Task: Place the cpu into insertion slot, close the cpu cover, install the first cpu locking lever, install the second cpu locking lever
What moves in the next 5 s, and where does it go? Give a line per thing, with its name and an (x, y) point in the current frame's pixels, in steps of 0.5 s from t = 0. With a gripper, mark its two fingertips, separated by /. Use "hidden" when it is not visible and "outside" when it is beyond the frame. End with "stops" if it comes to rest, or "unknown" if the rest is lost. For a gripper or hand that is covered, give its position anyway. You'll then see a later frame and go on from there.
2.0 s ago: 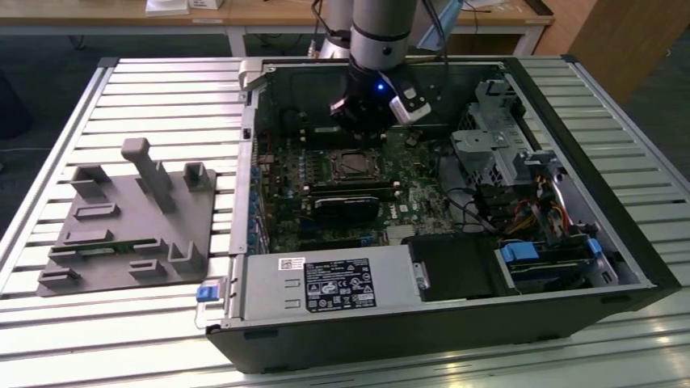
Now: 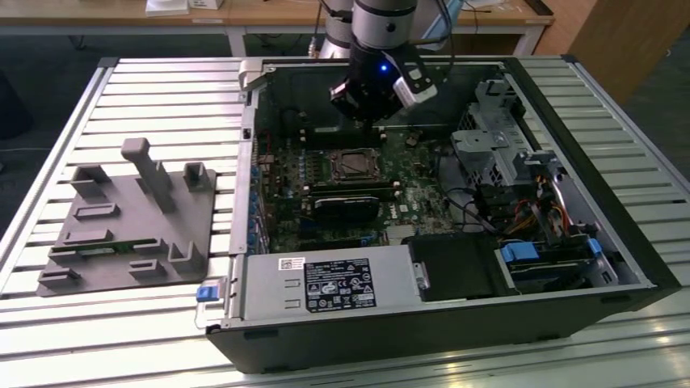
gripper: (364, 140)/(364, 140) (365, 142)/(364, 142) (365, 145)/(365, 145) (366, 149)/(366, 149) (367, 155)/(367, 155) (368, 156)/(367, 156) (368, 159)/(367, 159) (367, 161)/(367, 161) (368, 165)/(368, 165) stops

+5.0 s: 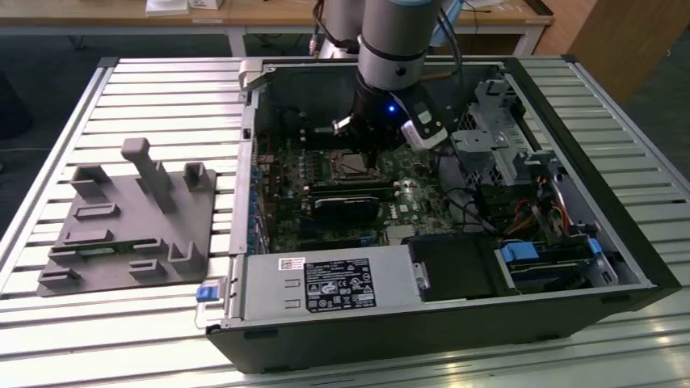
metal cpu locking lever: (371, 168) (369, 169) (365, 169) (362, 171) (360, 172) (359, 173) (357, 174) stops
gripper: (368, 169)/(368, 169) (365, 173)/(365, 173) (352, 175)/(352, 175) (350, 177)/(350, 177) (348, 179)/(347, 180) (342, 181)/(342, 181) (342, 181)/(341, 181) (340, 182)/(340, 182) (339, 182)/(339, 182) stops

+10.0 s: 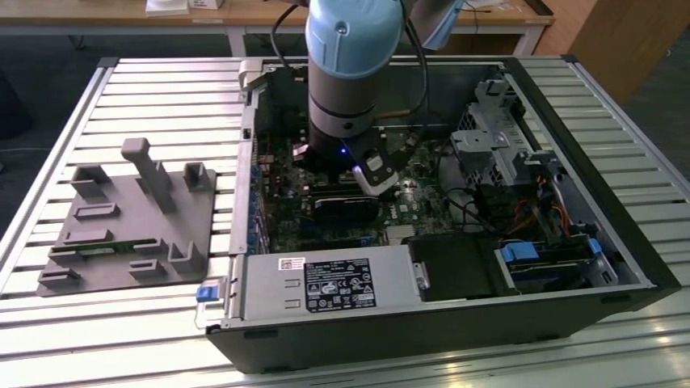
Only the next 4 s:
gripper: (333, 184)/(333, 184) (333, 185)/(333, 185) (333, 185)/(333, 185) (333, 184)/(332, 184) (332, 182)/(331, 182) (332, 182)/(331, 182) (332, 178)/(331, 178) (332, 171)/(331, 171) (332, 162)/(332, 162)

